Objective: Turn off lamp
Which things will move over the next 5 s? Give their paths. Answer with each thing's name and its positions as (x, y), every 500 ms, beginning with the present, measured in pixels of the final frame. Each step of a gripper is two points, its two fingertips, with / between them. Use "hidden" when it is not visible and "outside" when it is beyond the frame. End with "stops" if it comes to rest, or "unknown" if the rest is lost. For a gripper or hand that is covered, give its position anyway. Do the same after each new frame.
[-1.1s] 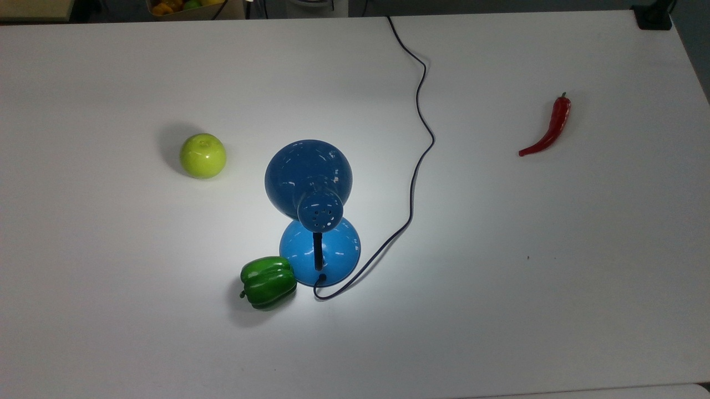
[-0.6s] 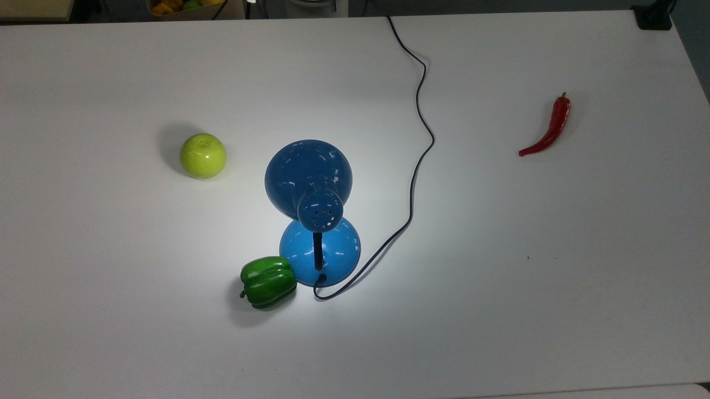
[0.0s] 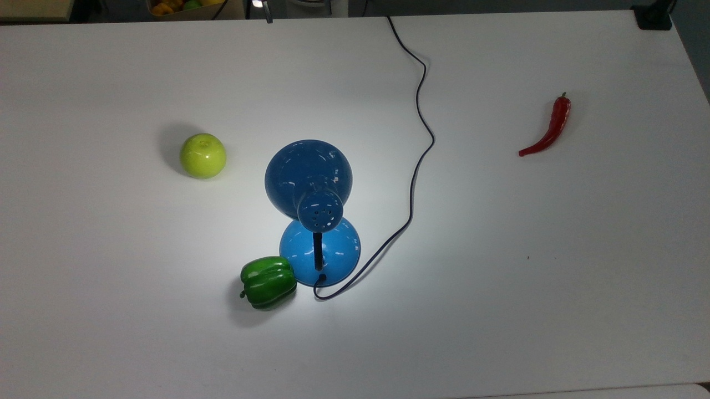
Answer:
black two-finger robot gripper: (270, 21)/(330, 16) (295, 24)/(306, 23) (308, 38)/(314, 37) (318, 82)/(323, 81) (324, 119)/(330, 119) (327, 153)/(333, 153) (326, 183)/(331, 183) (322, 199)/(327, 199) (315, 208)/(320, 208) (311, 216)/(315, 216) (310, 217)/(315, 217)

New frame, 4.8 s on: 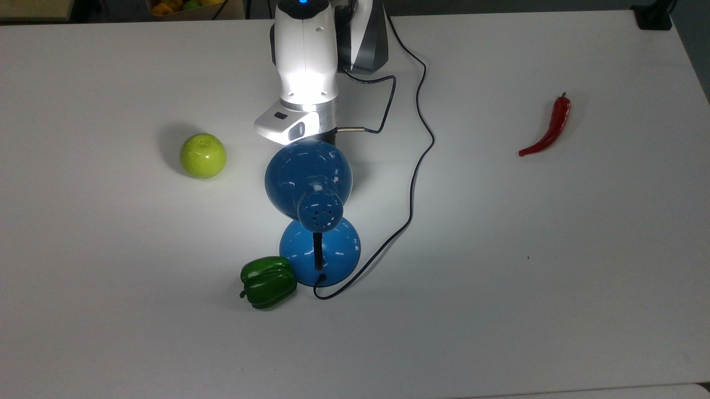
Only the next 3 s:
black two-finger robot gripper: (311, 217)/(315, 217) (310, 216)/(314, 216) (305, 177)/(318, 176) (293, 118)/(329, 116) (276, 51)/(337, 51) (274, 25)/(344, 26) (274, 28)/(344, 24)

